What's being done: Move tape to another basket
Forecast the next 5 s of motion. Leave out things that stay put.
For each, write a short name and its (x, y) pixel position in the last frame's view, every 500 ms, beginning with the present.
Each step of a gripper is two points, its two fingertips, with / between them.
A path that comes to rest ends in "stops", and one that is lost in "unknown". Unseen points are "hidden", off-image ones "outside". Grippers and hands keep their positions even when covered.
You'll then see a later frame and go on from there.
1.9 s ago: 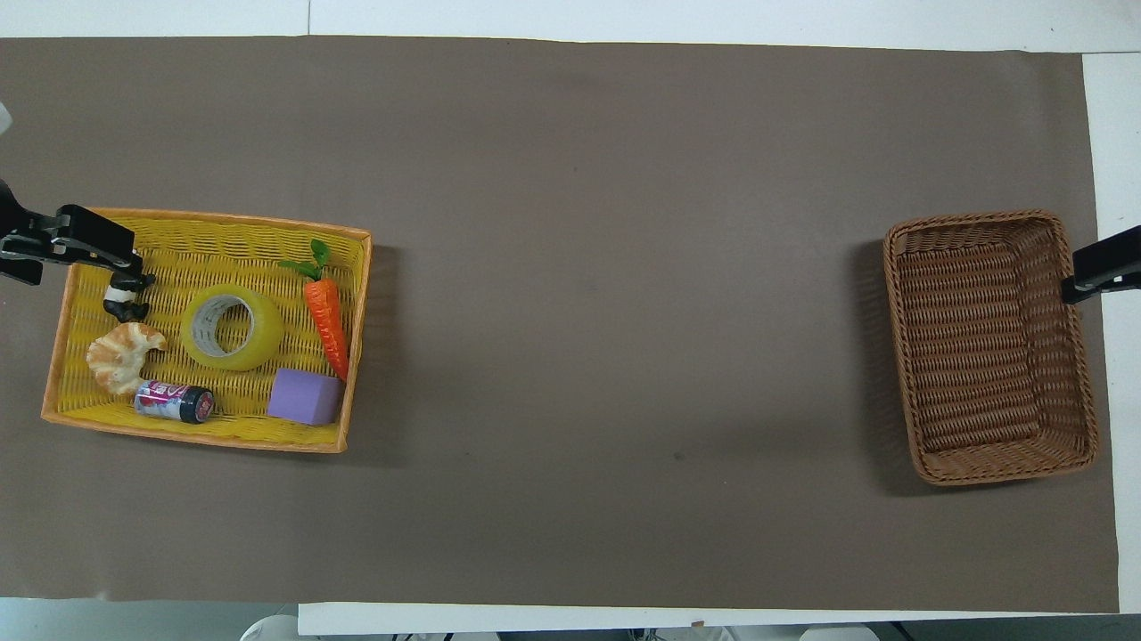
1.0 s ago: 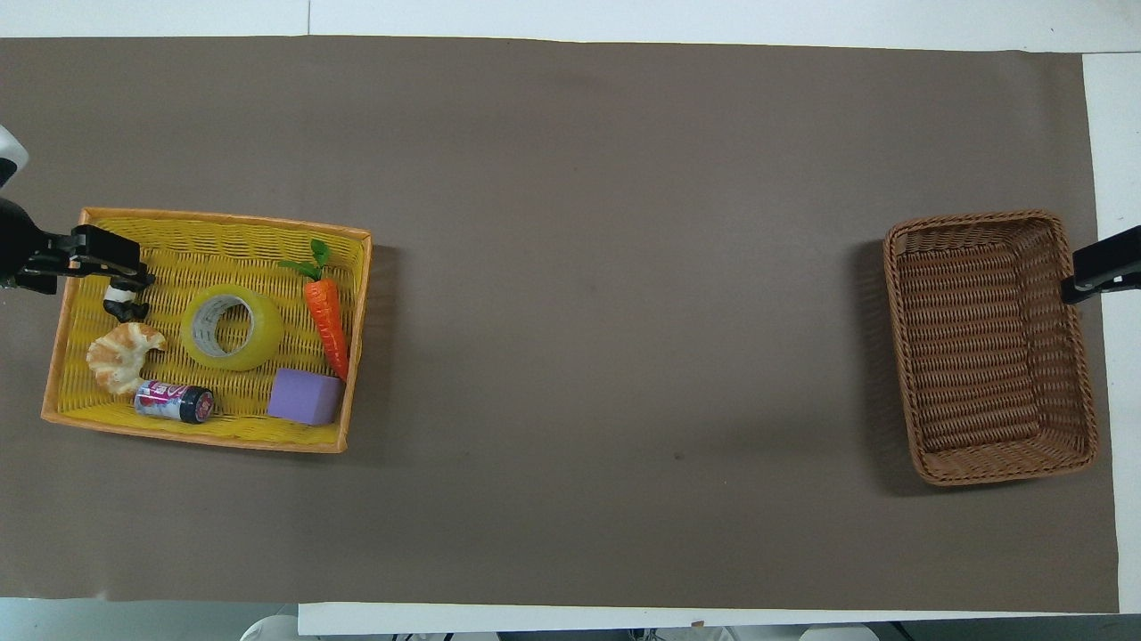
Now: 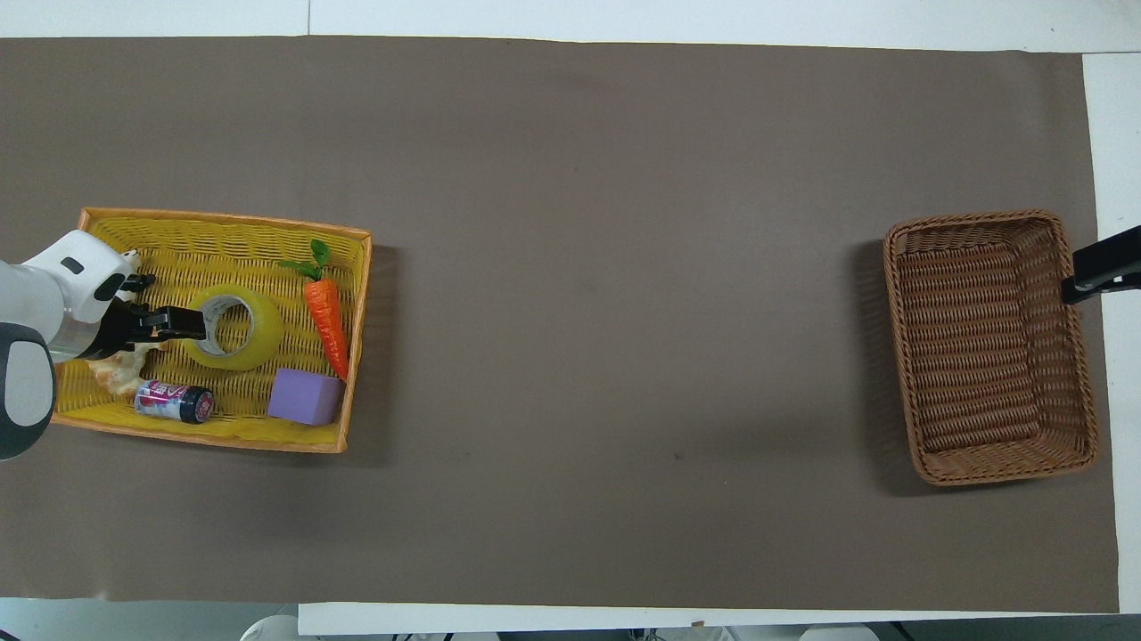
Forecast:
yellow tape roll: (232, 328) (232, 328) (232, 328) (226, 321) (217, 282) (336, 265) (432, 271) (446, 273) stops
robot's left gripper: (197, 330)/(131, 342) (209, 320)/(147, 331) (217, 335)/(173, 342) (211, 337)/(196, 339) (181, 302)/(166, 305) (344, 283)/(330, 289) (415, 288)/(400, 296) (425, 293)/(410, 301) stops
robot's right gripper: outside/(1070, 293) outside/(1070, 293) outside/(1070, 293) outside/(1070, 293) outside/(1070, 293) outside/(1063, 294) (1027, 297)/(987, 280) (856, 267)/(837, 246) (614, 266)/(584, 237) (545, 285)/(505, 256) (525, 298)/(482, 267)

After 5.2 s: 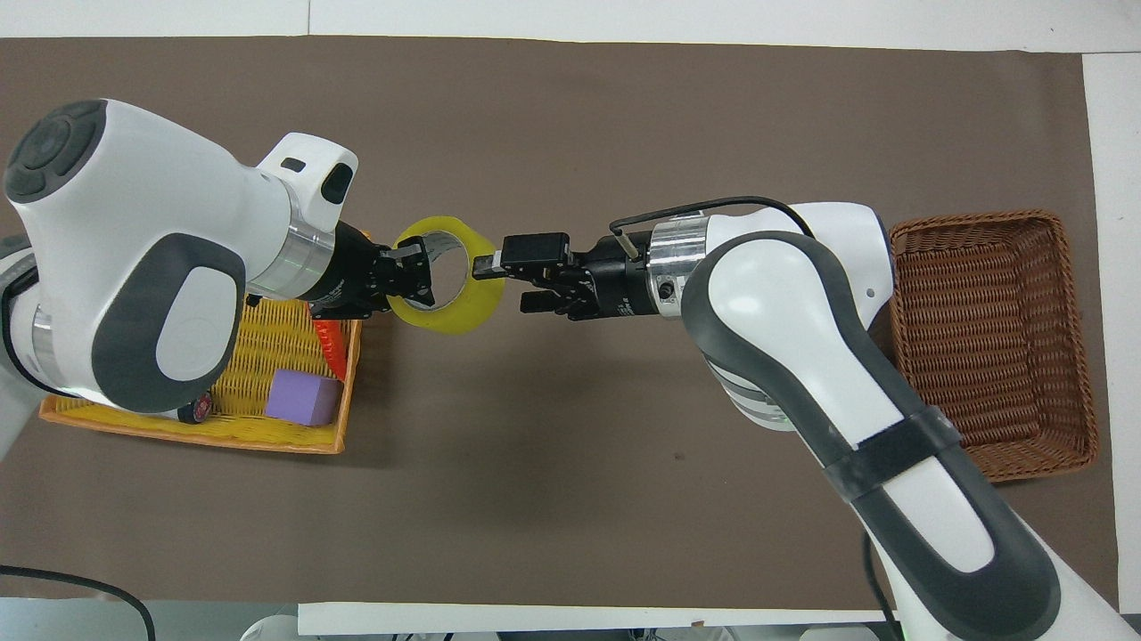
yellow tape roll: (446, 274) (446, 274) (446, 274) (445, 275) (444, 277) (442, 280) (445, 277) (485, 256) (650, 236) (871, 298) (1005, 358)
robot's left gripper: (424, 295)/(409, 303) (424, 295)/(409, 303) (424, 296)/(409, 303) (423, 296)/(408, 303) (423, 296)/(408, 304) (422, 300)/(407, 307) (425, 294)/(401, 307) (340, 248)/(263, 291) (119, 256)/(34, 280) (63, 266)/outside (64, 266)/outside
robot's right gripper: (522, 301)/(478, 270) (508, 312)/(462, 282) (500, 308)/(455, 278) (501, 303)/(458, 274) (499, 303)/(458, 275) (484, 296)/(457, 279) (485, 296)/(458, 278) (511, 275)/(486, 255) (674, 248)/(657, 229) (914, 311)/(905, 304) (1053, 370)/(1047, 370)

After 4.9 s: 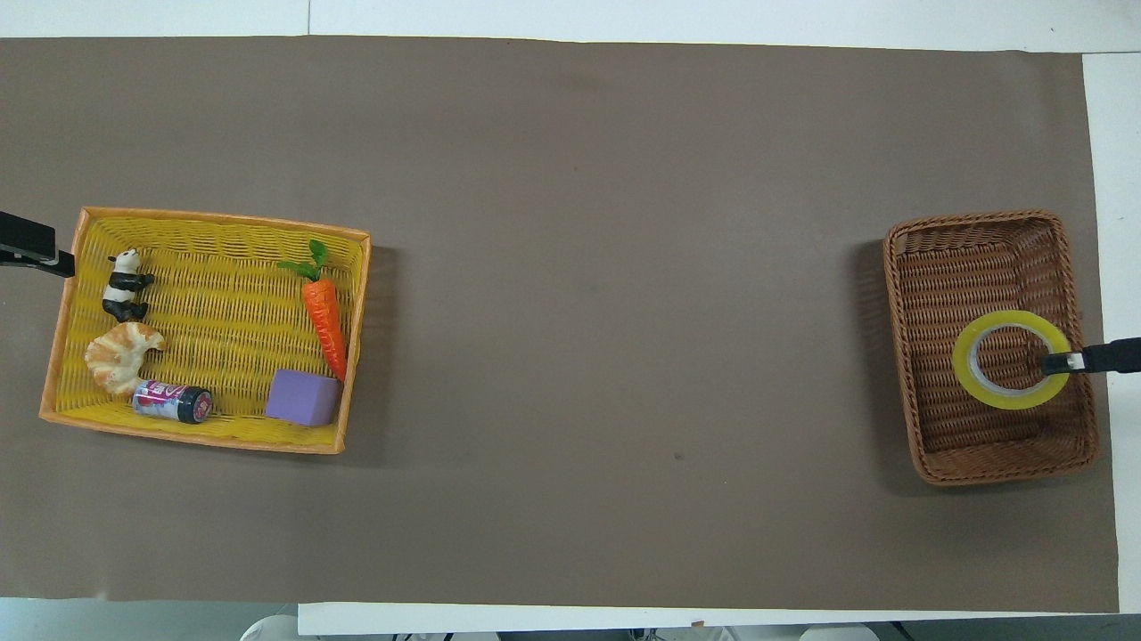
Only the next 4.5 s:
yellow tape roll: (1011, 360) (984, 351) (968, 347) (971, 350) (984, 346) stops
robot's left gripper: (63, 266)/outside (56, 253)/outside (59, 258)/outside (84, 256)/outside (87, 263)/outside (96, 265)/(0, 265) stops
robot's right gripper: (1046, 366)/(1039, 365) (1014, 355)/(1006, 355) (1001, 352)/(991, 352) (1004, 353)/(991, 354) (1030, 345)/(1007, 349) (1083, 308)/(1045, 326) (1124, 273)/(1049, 292) outside/(1084, 279) outside/(1076, 270) outside/(1086, 274)

